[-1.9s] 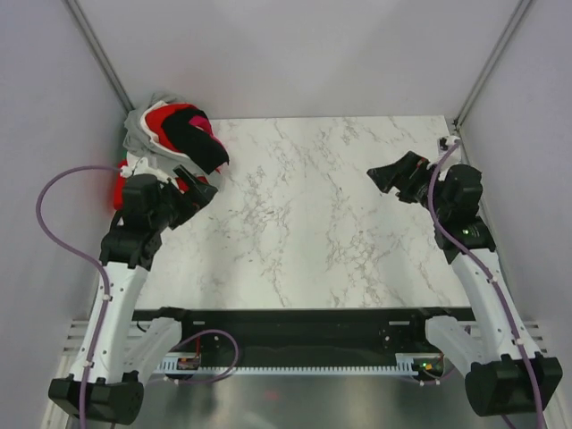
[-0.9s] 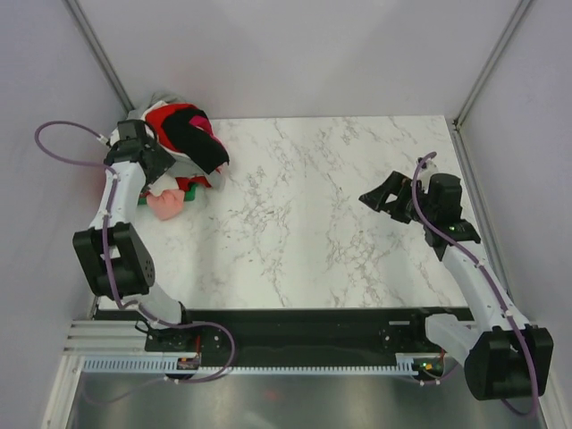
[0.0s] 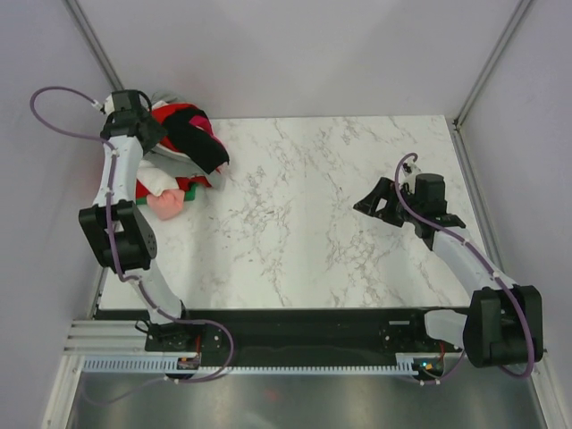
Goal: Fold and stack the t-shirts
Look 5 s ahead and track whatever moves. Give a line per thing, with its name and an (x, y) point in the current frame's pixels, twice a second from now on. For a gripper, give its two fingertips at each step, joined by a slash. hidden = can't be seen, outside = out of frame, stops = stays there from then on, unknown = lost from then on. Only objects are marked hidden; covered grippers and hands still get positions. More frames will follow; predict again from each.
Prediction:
gray t-shirt: (167, 145) (167, 145) (167, 145) (167, 145) (167, 145) (169, 142) (174, 134) (179, 126) (225, 150) (264, 176) (280, 188)
black t-shirt: (195, 140) (195, 140) (195, 140) (195, 140) (195, 140) (196, 141) (199, 144) (203, 147) hidden (197, 160) (199, 161)
red t-shirt: (177, 143) (177, 143) (177, 143) (177, 143) (177, 143) (178, 145) (181, 152) (183, 158) (162, 163) (168, 163) (173, 163)
green bin: (161, 165) (161, 165) (161, 165) (161, 165) (161, 165) (161, 165) (161, 165) (161, 165) (163, 164) (170, 162) (178, 161)
robot's left gripper: (144, 153)/(161, 137) (143, 146)/(156, 134) (142, 176)/(152, 165) (140, 162)/(150, 151) (136, 155)/(146, 144) (151, 165)/(160, 156) (155, 153)/(155, 153) (189, 51)/(189, 51) (277, 70)/(277, 70) (389, 217)/(389, 217) (431, 224)/(449, 217)
robot's right gripper: (355, 206)/(374, 214) (354, 211)/(373, 218) (350, 214)/(369, 221) (347, 216)/(366, 222) (346, 218)/(365, 223) (345, 220)/(363, 226) (341, 223)/(359, 228) (347, 210)/(366, 215) (389, 179)/(415, 190) (428, 180)/(455, 198) (431, 184)/(460, 200)

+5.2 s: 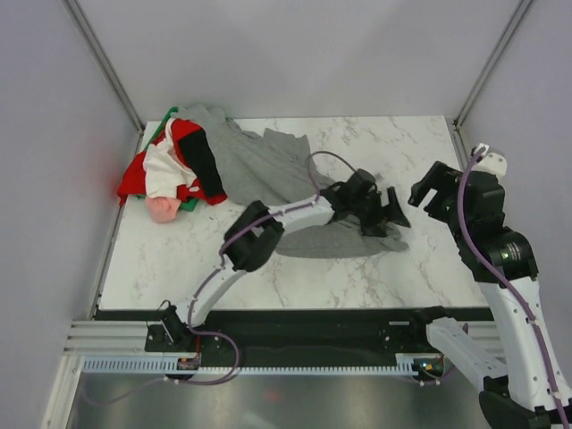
gray t-shirt: (279, 188) (277, 188) (277, 188) (277, 188) (278, 185) (287, 179) (306, 178) (315, 181) (331, 186) (346, 191) (349, 192)
black t-shirt: (200, 162) (200, 162) (200, 162) (200, 162) (203, 162) (208, 162) (208, 161) (186, 153) (188, 142) (199, 144) (197, 145)
red t-shirt: (174, 163) (174, 163) (174, 163) (174, 163) (175, 163) (177, 162) (179, 158) (179, 149) (176, 145) (179, 150) (179, 150)
white t-shirt: (165, 167) (165, 167) (165, 167) (165, 167) (165, 167) (166, 165) (166, 159) (155, 154) (154, 152) (158, 157) (159, 157)
light pink t-shirt: (163, 207) hidden (163, 207) (163, 207) (163, 207) hidden (162, 207) (140, 199) (144, 197) (149, 203) hidden
robot's left gripper: (387, 233)/(408, 223) (289, 149)/(311, 137) (201, 197)/(226, 181) (180, 231)/(206, 216) (153, 237)/(178, 218) (182, 202)/(207, 185) (208, 204)/(229, 189) (187, 188)/(199, 165) (186, 168)/(197, 145) (209, 181)/(232, 165) (233, 188)/(254, 174)
robot's right gripper: (414, 185)/(444, 198) (310, 224)/(337, 221) (251, 252)/(274, 238) (251, 247)/(272, 230) (272, 226)/(272, 226) (355, 205)/(355, 205) (386, 209)/(386, 209) (404, 210)/(404, 210) (423, 211)/(423, 211) (452, 215)/(452, 215) (442, 211)/(442, 211)

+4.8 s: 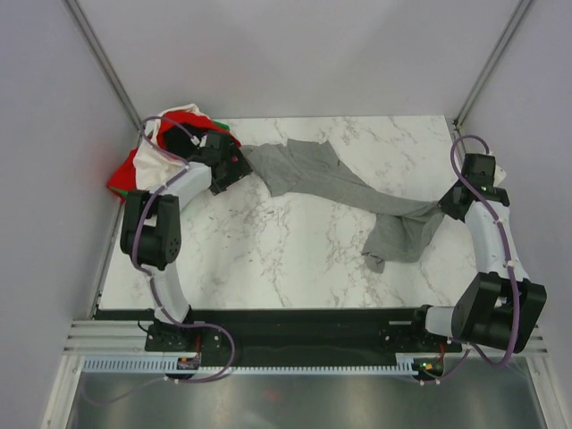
gray t-shirt: (349, 192) (349, 192) (349, 192) (349, 192) (345, 189) (328, 199) (302, 228) (324, 238) (333, 227) (331, 224) (331, 223)
robot's left gripper: (226, 188)/(248, 173) (242, 180)/(261, 167) (260, 185)/(273, 177) (271, 177)/(271, 177) (252, 160)/(252, 160) (209, 132)/(209, 132) (36, 146)/(36, 146) (190, 44)/(190, 44) (254, 142)/(276, 133) (243, 146)/(267, 138) (263, 237)/(288, 234)
robot's right gripper: (446, 211)/(446, 211) (439, 212)/(439, 212) (436, 212)/(436, 212) (437, 212)/(437, 212) (428, 205)/(428, 205) (448, 147)/(448, 147) outside (500, 94)/(500, 94) (420, 148)/(447, 162) (393, 165)/(419, 178) (391, 195)/(414, 210)

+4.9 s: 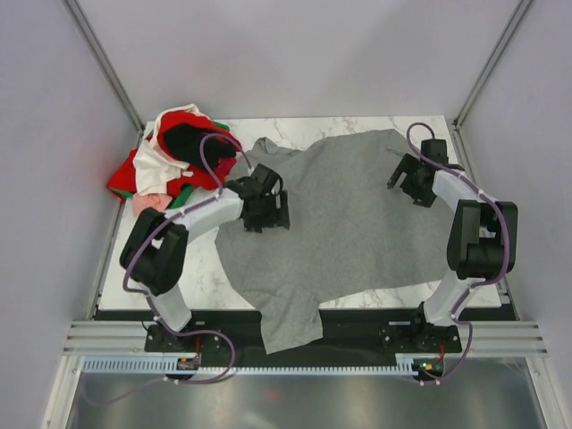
gray t-shirt: (331, 223) (331, 223) (335, 201) (335, 189) stops
robot's left gripper: (262, 229)/(287, 225) (260, 243)/(285, 238) (253, 197)/(275, 189) (239, 179)/(261, 171) (211, 185)/(236, 175) (223, 257)/(243, 246) (257, 252)/(257, 252) (254, 238)/(254, 238) (250, 239)/(250, 239) (248, 239)/(248, 239) (233, 223)/(233, 223)
robot's right gripper: (390, 187)/(413, 201) (394, 210)/(416, 227) (391, 193)/(412, 209) (374, 174)/(396, 188) (430, 180)/(453, 201) (438, 240)/(452, 267) (437, 244)/(452, 269) (445, 235)/(456, 251) (444, 234)/(454, 248) (443, 243)/(443, 243) (468, 210)/(468, 210)

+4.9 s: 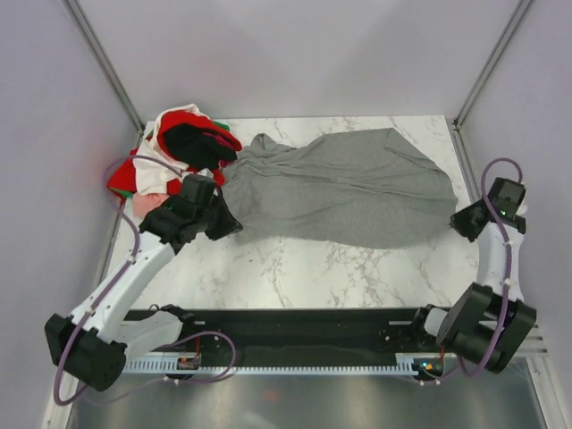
gray t-shirt: (338, 190) (335, 200) (333, 203) (333, 196) (333, 193) (333, 193) (333, 193) (332, 193) (329, 190) (326, 186) (324, 210)
robot's left gripper: (241, 227)/(241, 227) (222, 244)/(222, 244) (225, 239)/(225, 239) (234, 191)/(234, 191) (209, 186)/(232, 181) (202, 222)/(226, 211) (210, 251)/(229, 238) (218, 247)/(231, 236) (225, 198)/(225, 198) (191, 149)/(191, 149) (203, 250)/(203, 250)
robot's right gripper: (452, 224)/(452, 224) (467, 240)/(467, 240) (465, 232)/(465, 232) (445, 208)/(445, 208) (436, 202)/(456, 222) (452, 228)/(468, 249) (447, 233)/(454, 242) (451, 233)/(451, 233) (449, 211)/(449, 211) (480, 177)/(480, 177) (464, 234)/(464, 234)

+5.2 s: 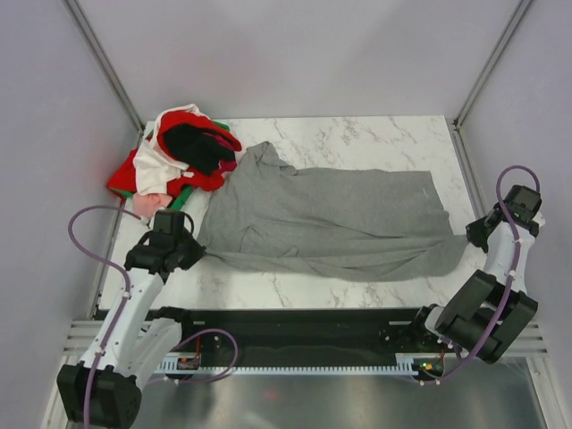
gray t-shirt: (324, 219) (325, 220) (322, 199) (325, 212) (324, 223) stops
robot's left gripper: (203, 253)/(203, 253) (204, 254)/(204, 254) (203, 227)/(203, 227) (197, 248)/(197, 248) (186, 277)/(202, 253) (197, 237)/(213, 224) (213, 234)/(228, 225) (212, 241)/(227, 233) (217, 236)/(232, 227) (219, 242)/(233, 233) (220, 244)/(234, 236)
robot's right gripper: (470, 238)/(470, 238) (465, 245)/(465, 245) (470, 210)/(470, 210) (470, 246)/(470, 246) (478, 242)/(488, 272) (445, 233)/(458, 257) (437, 265)/(437, 265) (436, 263)/(436, 263) (437, 208)/(450, 233) (429, 240)/(441, 260) (420, 241)/(427, 255)

